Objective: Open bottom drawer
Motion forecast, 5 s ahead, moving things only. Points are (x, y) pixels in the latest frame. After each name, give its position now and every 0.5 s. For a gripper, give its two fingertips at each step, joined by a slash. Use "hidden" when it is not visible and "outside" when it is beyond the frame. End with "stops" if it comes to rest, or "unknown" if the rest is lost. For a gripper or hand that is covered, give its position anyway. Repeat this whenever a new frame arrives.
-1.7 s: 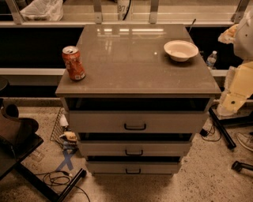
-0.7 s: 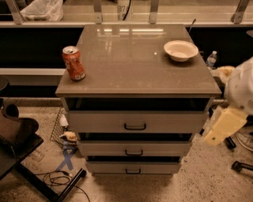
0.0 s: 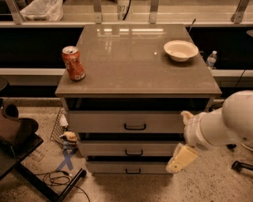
robot gripper with yellow fingers: (181, 113)/(167, 170) (177, 112)/(159, 164) (176, 118)/(160, 167) (175, 127)/(164, 176) (175, 137)/(168, 184) (173, 141)/(171, 186) (172, 144)/(171, 188) (171, 148)/(170, 191) (168, 155)/(167, 198) (164, 158)/(164, 200) (160, 160)/(160, 200)

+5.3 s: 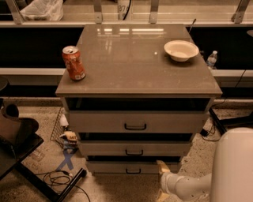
gray drawer with black handle: (133, 166) (133, 166) (133, 166) (133, 166) (133, 166) (133, 166) (133, 167) (133, 168) (133, 170) (133, 171) (133, 172)
robot gripper with yellow fingers: (157, 161)/(157, 200) (152, 159)/(151, 198) (149, 159)/(147, 195) (148, 159)/(146, 194) (146, 161)/(145, 193) (145, 162)/(145, 188) (145, 163)/(148, 181) (145, 165)/(148, 180) (145, 167)/(148, 181) (145, 169)/(149, 183) (146, 171)/(149, 184)

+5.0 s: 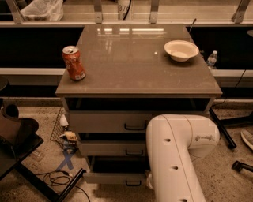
robot gripper with yellow fingers: (146, 171)/(149, 184) (147, 174)/(150, 186) (147, 176)/(150, 187) (148, 178)/(150, 189) (149, 180)/(150, 191) (151, 181)/(151, 191) (153, 182)/(152, 192) (154, 176)/(155, 188) (156, 174)/(157, 187) (157, 173)/(158, 186) (159, 173)/(160, 185)

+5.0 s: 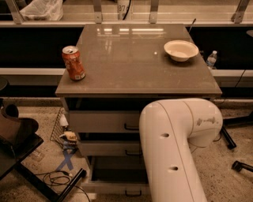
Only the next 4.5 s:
gray drawer with black handle: (133, 177) (133, 177) (133, 177) (133, 177) (133, 177) (133, 179) (133, 184) (133, 186) stops
robot gripper with yellow fingers: (159, 173)/(160, 185) (160, 173)/(160, 184) (161, 174)/(161, 183) (160, 176)/(161, 185) (158, 178)/(159, 185) (153, 184)/(154, 190) (149, 193)/(150, 199) (150, 197)/(151, 200) stops

